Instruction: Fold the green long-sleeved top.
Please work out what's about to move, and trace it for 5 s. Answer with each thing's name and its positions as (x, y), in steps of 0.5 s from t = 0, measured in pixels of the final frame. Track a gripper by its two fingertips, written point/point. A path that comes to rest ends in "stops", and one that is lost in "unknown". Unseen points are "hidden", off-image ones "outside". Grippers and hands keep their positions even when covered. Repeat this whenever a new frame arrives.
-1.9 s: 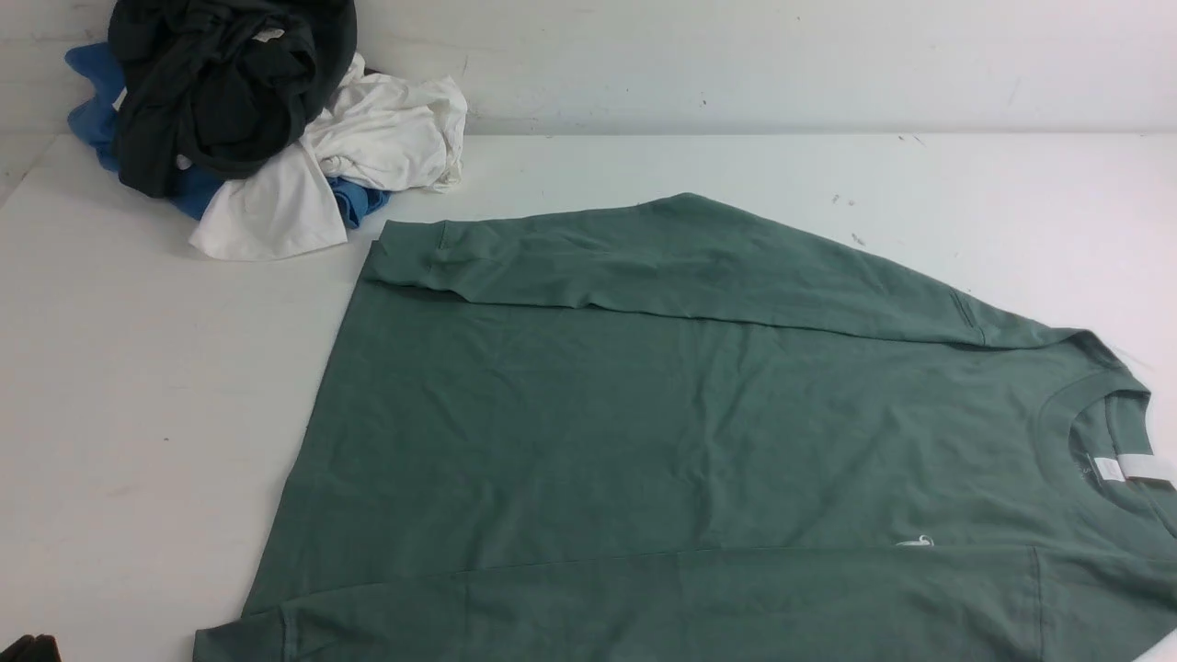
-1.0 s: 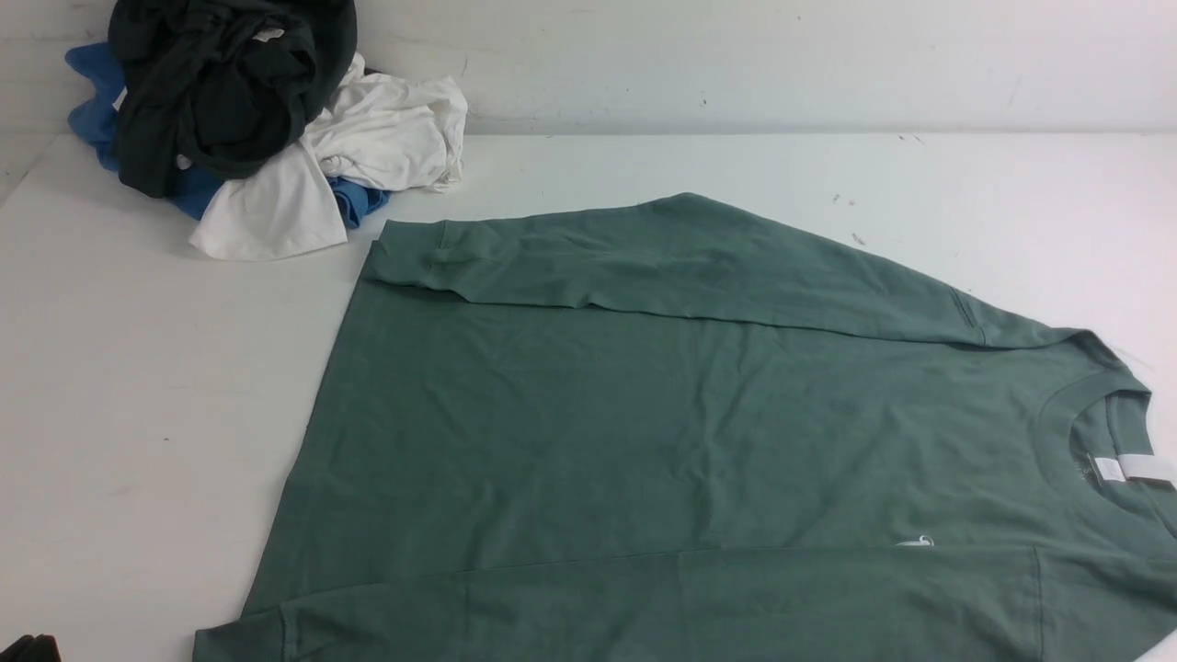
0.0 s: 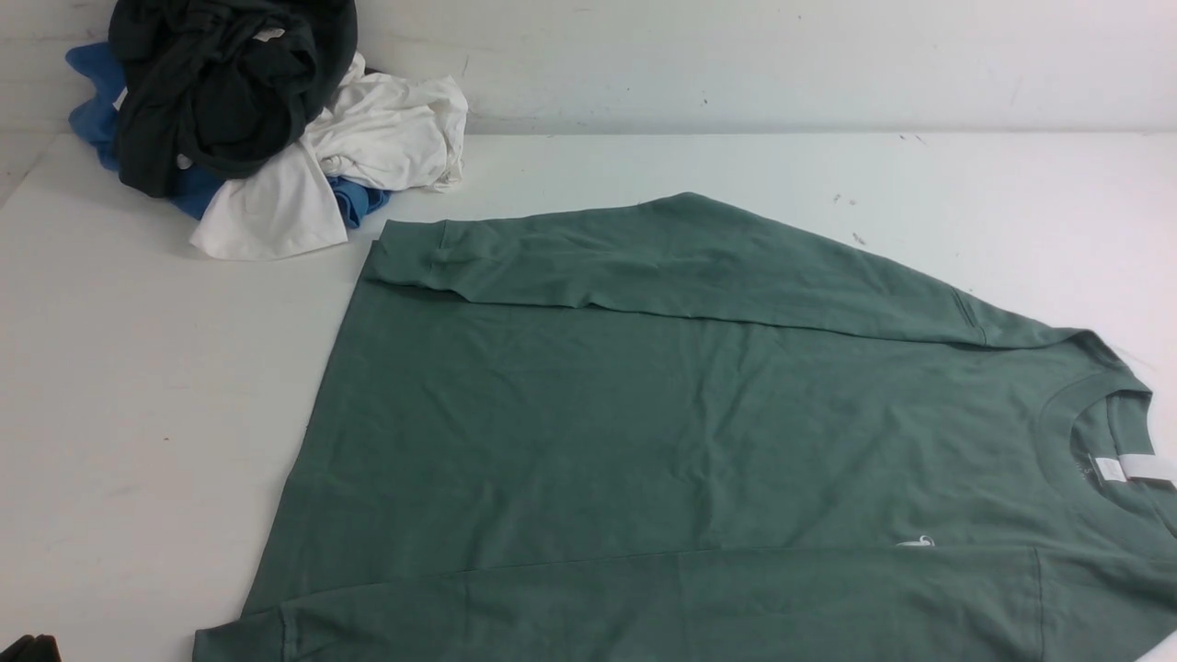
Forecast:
robot's left gripper: (50, 660)/(51, 660) (50, 660)/(51, 660) (98, 660)/(98, 660) (161, 649)/(161, 648) (143, 553)/(143, 553) (123, 639)/(136, 645) (137, 639)/(203, 645) (200, 656)/(237, 657) (222, 623)/(225, 623) (206, 559)/(210, 560) (241, 360)/(245, 361)
robot's right gripper: outside outside outside outside outside (1052, 596)/(1052, 596) (1031, 643)/(1031, 643) (1023, 616)/(1023, 616) (1023, 615)/(1023, 615) (1034, 586)/(1034, 586) (1034, 544)/(1034, 544)

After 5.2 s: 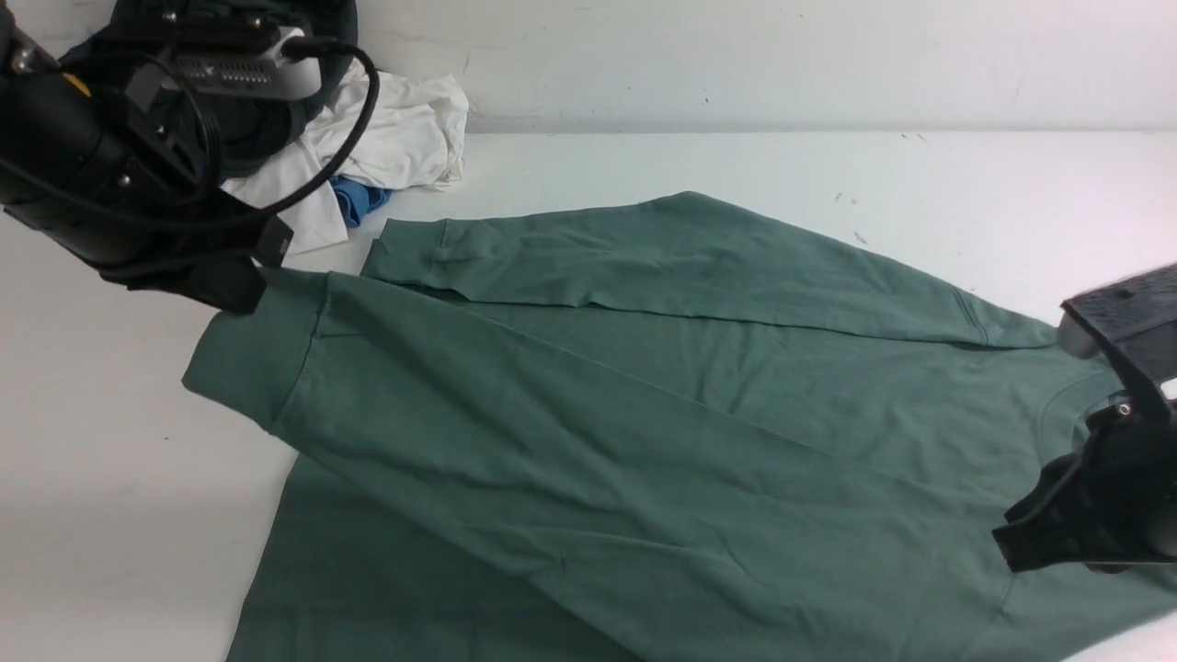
robot's left gripper: (249, 295)/(252, 296) (284, 279)/(287, 280) (290, 340)/(311, 345) (333, 240)/(388, 241) (371, 262)/(419, 261) (381, 269)/(412, 270) (379, 269)/(415, 270) (400, 260)/(411, 261) (395, 209)/(396, 209) (342, 145)/(344, 145) (269, 371)/(270, 371)
robot's right gripper: (1025, 528)/(1025, 528) (1021, 528)/(1027, 526) (1020, 526)/(1028, 523) (983, 322)/(994, 319) (959, 385)/(970, 381) (959, 384)/(970, 381) (959, 384)/(970, 381) (952, 397)/(963, 394) (949, 399)/(959, 396) (1013, 339)/(1025, 336) (1074, 329)/(1087, 325)

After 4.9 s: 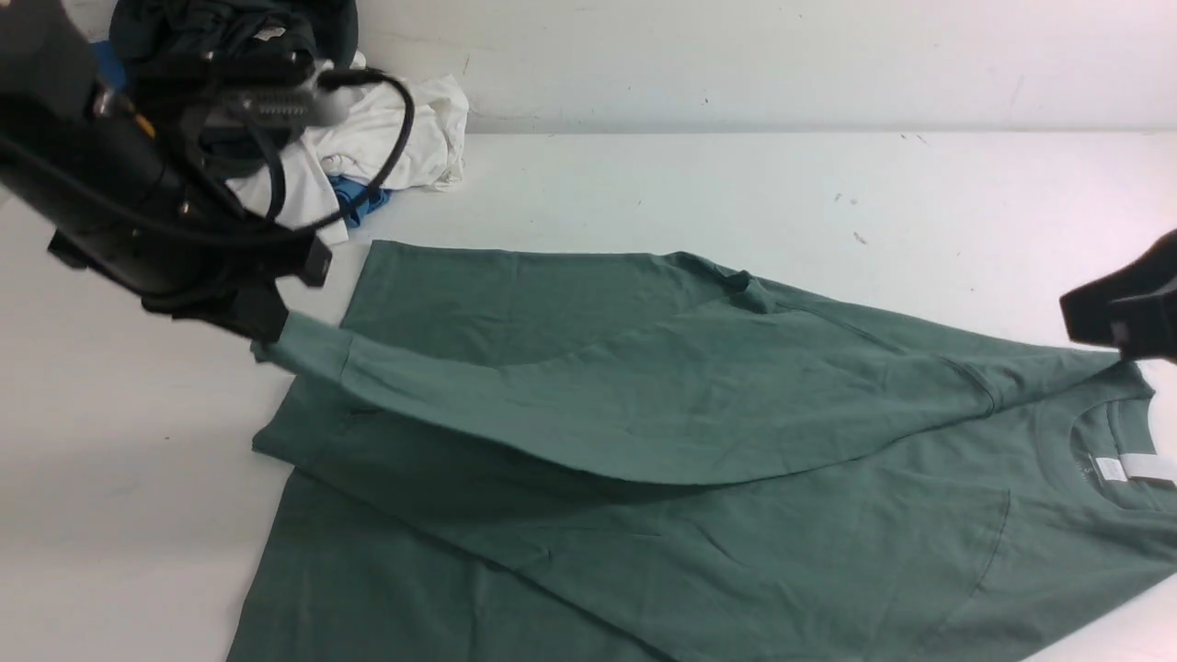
green long-sleeved top: (677, 480) (677, 482) (677, 482) (677, 482) (677, 482) (664, 487) (644, 496) (644, 496) (641, 492) (625, 471) (609, 450)
robot's left gripper: (275, 328)/(277, 328) (236, 471)/(261, 476) (307, 593)/(347, 658) outside outside outside outside outside outside (137, 586)/(139, 591) (151, 272)/(153, 276)
robot's right gripper: (1075, 316)/(1088, 312) (1083, 423)/(1095, 417) (1000, 648)/(1009, 637) outside outside outside outside/(1057, 577) outside/(989, 641) outside (1016, 573)/(1016, 569) (983, 364)/(984, 361)

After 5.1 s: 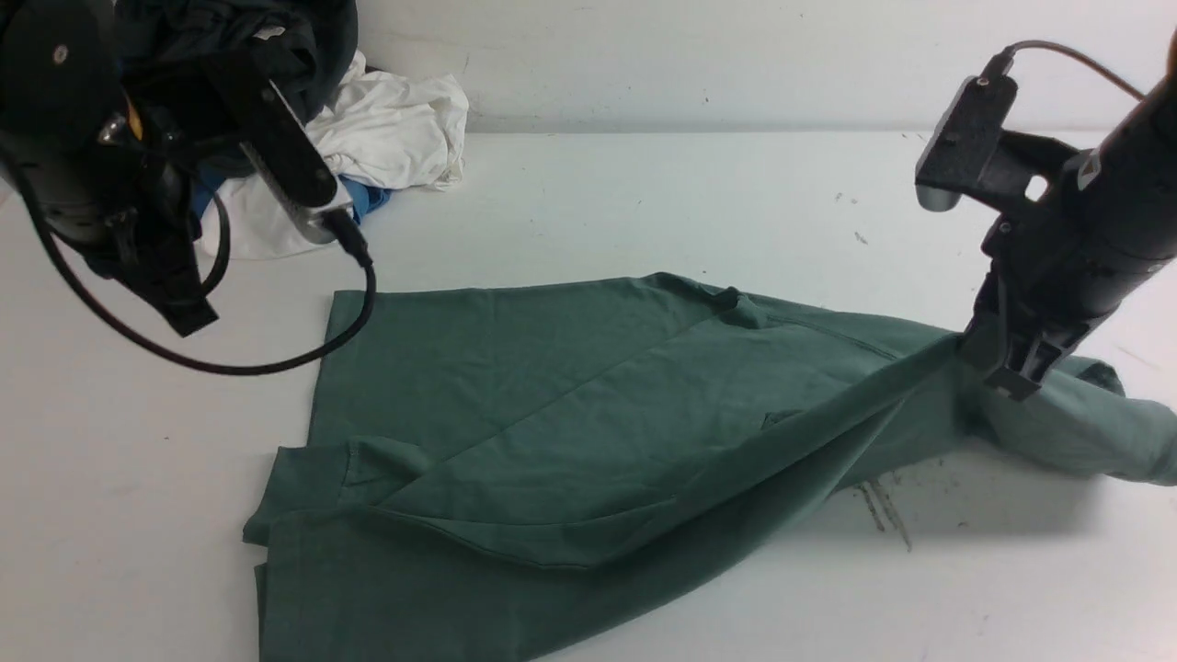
robot's left gripper: (171, 257)/(173, 261) (276, 467)/(286, 488) (326, 517)/(346, 562) (334, 495)/(337, 501) (334, 514)/(348, 544) (336, 490)/(354, 523) (335, 505)/(353, 534) (340, 493)/(342, 495) (295, 443)/(296, 445) (312, 483)/(329, 510) (398, 469)/(411, 516)
robot's right gripper: (969, 355)/(970, 352) (928, 374)/(929, 371) (920, 371)/(921, 368) (920, 373)/(921, 370) (912, 374)/(914, 371) (912, 374)/(913, 371) (912, 375)/(913, 372) (910, 377)/(911, 374) stops

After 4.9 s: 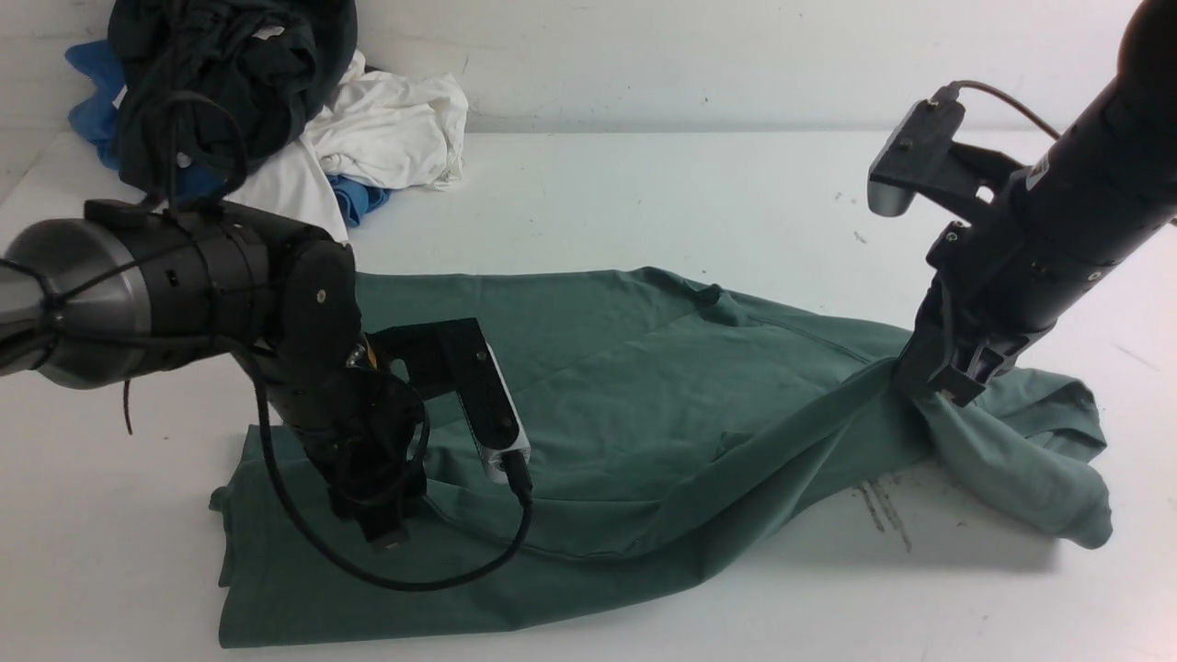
green long-sleeved top: (587, 441) (587, 441) (607, 396) (627, 351) (642, 340) (656, 352) (655, 364) (653, 368) (652, 369) (649, 371) (646, 377)
robot's left gripper: (392, 466)/(406, 514) (385, 483)/(390, 501) (330, 415)/(330, 415) (314, 182)/(316, 185) (362, 184)/(364, 187) (388, 220)/(389, 222) (359, 228)/(376, 252) (330, 288)/(357, 306) (356, 400)/(356, 400) (360, 414)/(360, 414) (329, 420)/(329, 420)
robot's right gripper: (903, 379)/(905, 377) (903, 380)/(904, 377) (923, 371)/(924, 368) (962, 256)/(963, 253) (923, 251)/(925, 248) (901, 252)/(903, 250) (882, 257)/(892, 246) (983, 278)/(1034, 258) (1064, 459)/(1124, 455) (1040, 453)/(1092, 452) (1100, 466)/(1106, 465)

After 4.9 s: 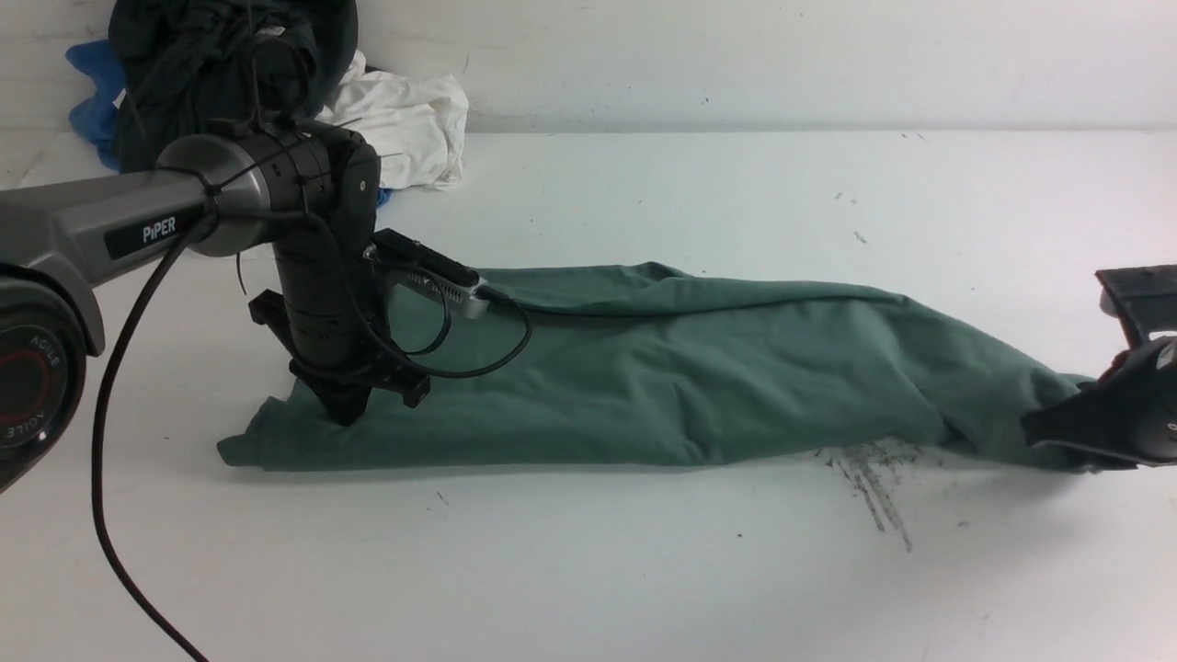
green long-sleeved top: (647, 373) (640, 393) (635, 407) (638, 410) (637, 407) (636, 405) (636, 405) (636, 405) (635, 405) (631, 405) (687, 406)
robot's left gripper: (354, 417)/(354, 417) (310, 439)/(310, 439) (309, 415)/(309, 415) (312, 411)/(312, 411) (312, 411)/(312, 411) (318, 412)/(318, 412) (331, 414)/(331, 414) (346, 412)/(346, 412) (348, 409)/(348, 409) stops
robot's right gripper: (1077, 459)/(1083, 458) (1125, 444)/(1132, 443) (1087, 332)/(1140, 329) (667, 315)/(667, 315) (588, 353)/(588, 353) (667, 276)/(667, 276) (870, 136)/(870, 136) (1127, 372)/(1129, 372) (1056, 448)/(1148, 464) (1027, 463)/(1096, 472) (1145, 399)/(1155, 398)

